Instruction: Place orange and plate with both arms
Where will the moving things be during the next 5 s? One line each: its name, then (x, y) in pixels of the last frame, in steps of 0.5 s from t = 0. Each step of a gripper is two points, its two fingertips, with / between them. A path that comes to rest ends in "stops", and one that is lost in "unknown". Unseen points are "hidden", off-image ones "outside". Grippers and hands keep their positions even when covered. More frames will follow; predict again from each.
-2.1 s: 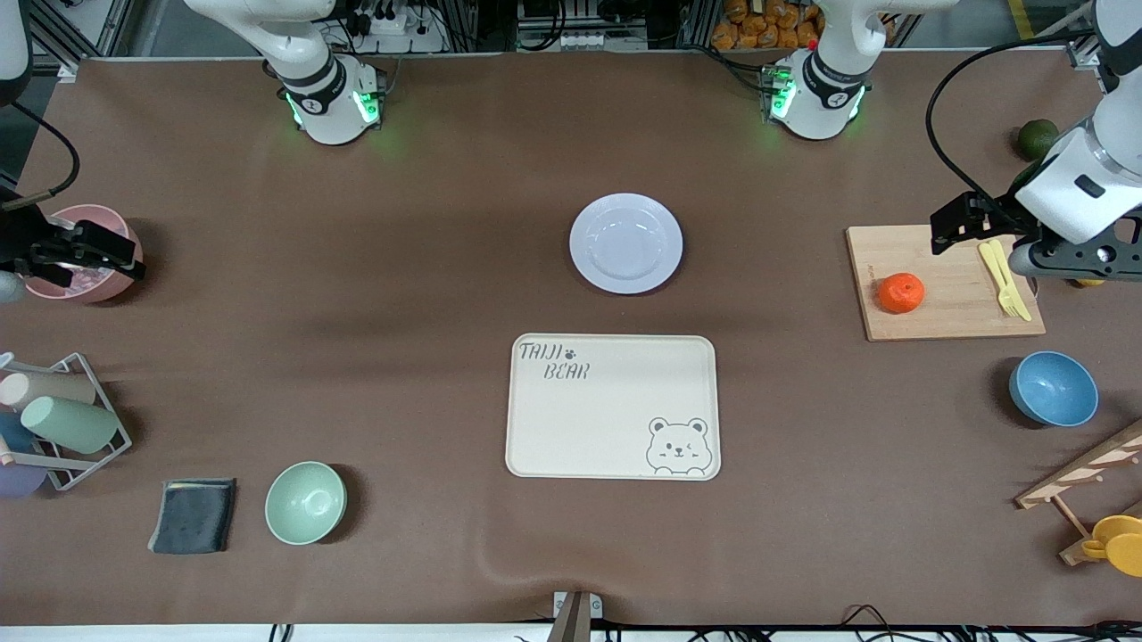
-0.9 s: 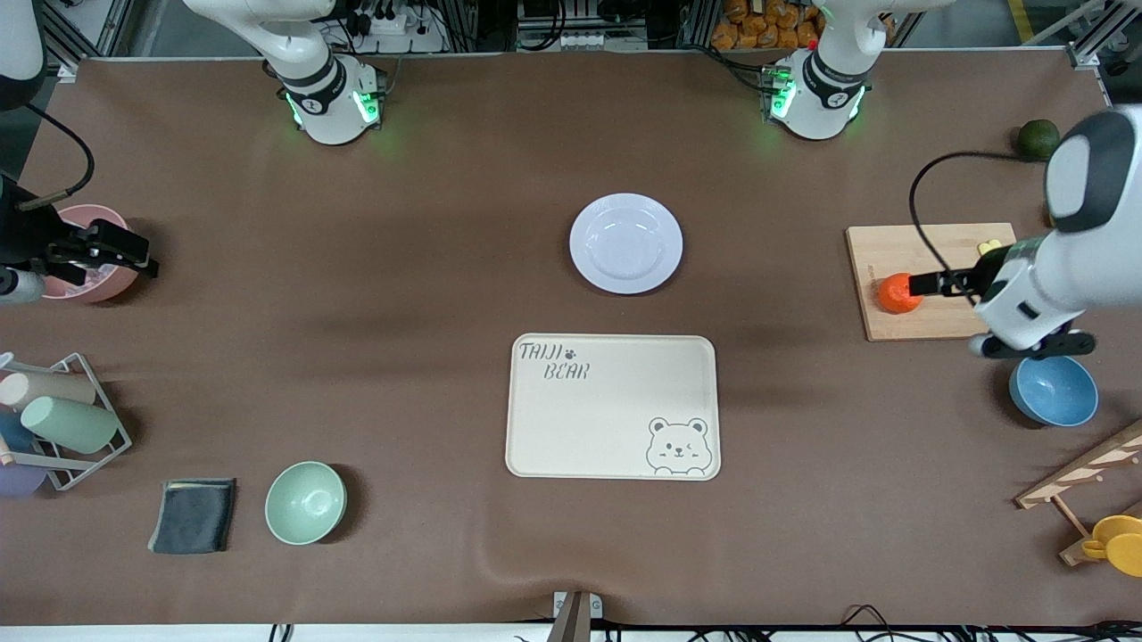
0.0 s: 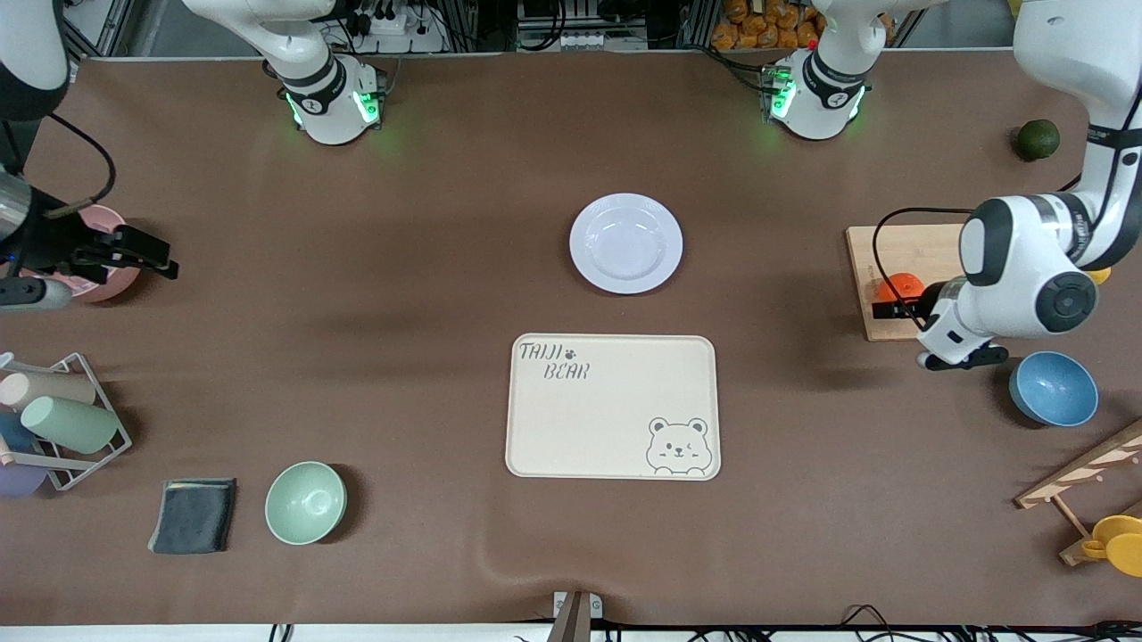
orange: (901, 292) (901, 292) (901, 293) (906, 309) (864, 314) (766, 302) (676, 291) hidden hidden hidden hidden
robot's left gripper: (878, 310)/(927, 304) (882, 296)/(929, 292) (877, 296)/(916, 294) (889, 311)/(925, 311) (850, 317)/(888, 316) (753, 305)/(790, 301) (646, 296)/(682, 288) (602, 268)/(635, 260) (601, 243)/(636, 236) (613, 272)/(660, 258) (689, 338)/(739, 316)
robot's right gripper: (110, 277)/(174, 272) (185, 288)/(240, 284) (233, 300)/(283, 296) (277, 301)/(319, 300) (338, 298)/(372, 297) (387, 292)/(416, 288) (425, 287)/(453, 281) (462, 286)/(486, 277) (479, 279)/(503, 269) (491, 275)/(513, 265) (512, 270)/(531, 260)

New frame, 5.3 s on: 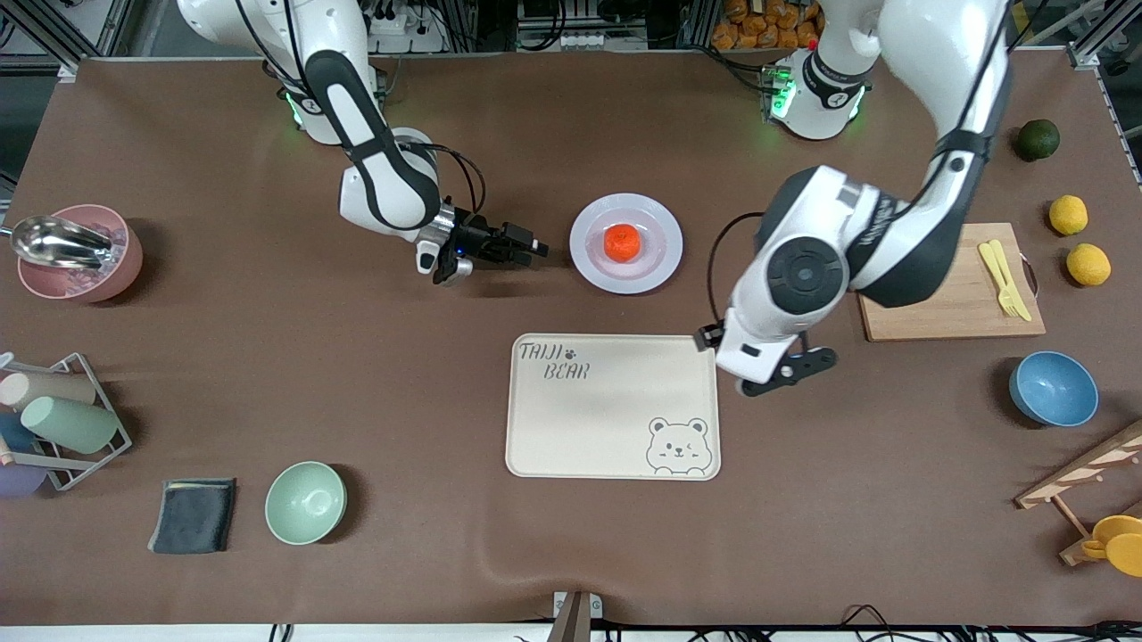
orange: (623, 243) (623, 243) (623, 243) (625, 245) (641, 262) (645, 290) (645, 355) (633, 395) stops
white plate: (626, 243) (626, 243) (626, 243) (627, 244) (629, 252) (630, 273) (635, 336) (626, 375) (619, 381) stops
robot's left gripper: (712, 340)/(766, 320) (822, 331)/(884, 316) (905, 267)/(976, 261) (917, 239)/(990, 241) (938, 227)/(1011, 231) (930, 226)/(1003, 231) (920, 224)/(992, 231) stops
robot's right gripper: (532, 260)/(548, 251) (556, 248)/(570, 241) (566, 247)/(578, 242) (578, 245)/(583, 243) (584, 248)/(586, 247) (583, 258)/(583, 258) (578, 322)/(578, 322) (576, 366)/(577, 366) (564, 369)/(572, 371) (536, 380)/(549, 383) (503, 393)/(519, 399)

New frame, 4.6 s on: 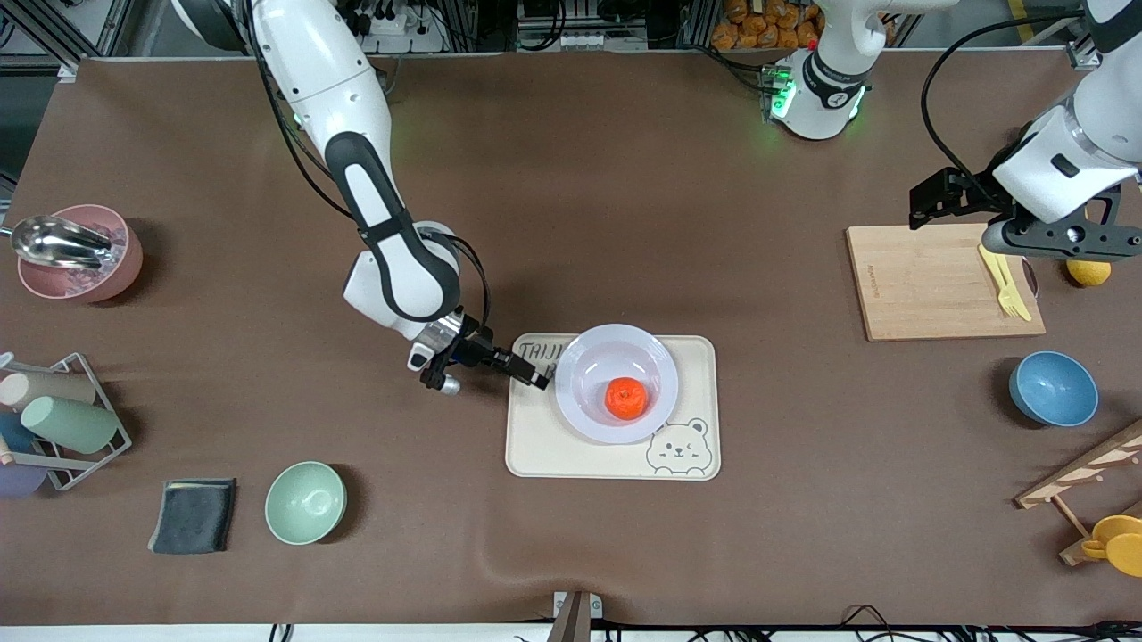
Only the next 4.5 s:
robot's left gripper: (914, 224)/(987, 230) (915, 225)/(987, 232) (915, 226)/(987, 232) (915, 228)/(986, 234) (913, 229)/(984, 235) (913, 231)/(985, 237) (916, 234)/(988, 240) (919, 233)/(991, 239) (919, 234)/(992, 239) (928, 243)/(1005, 248)
robot's right gripper: (532, 381)/(546, 385) (495, 395)/(511, 400) (403, 399)/(421, 401) (306, 390)/(326, 387) (247, 373)/(274, 365) (138, 323)/(194, 307) (73, 269)/(140, 256) (90, 260)/(157, 250) (72, 253)/(143, 245) (72, 253)/(143, 244)

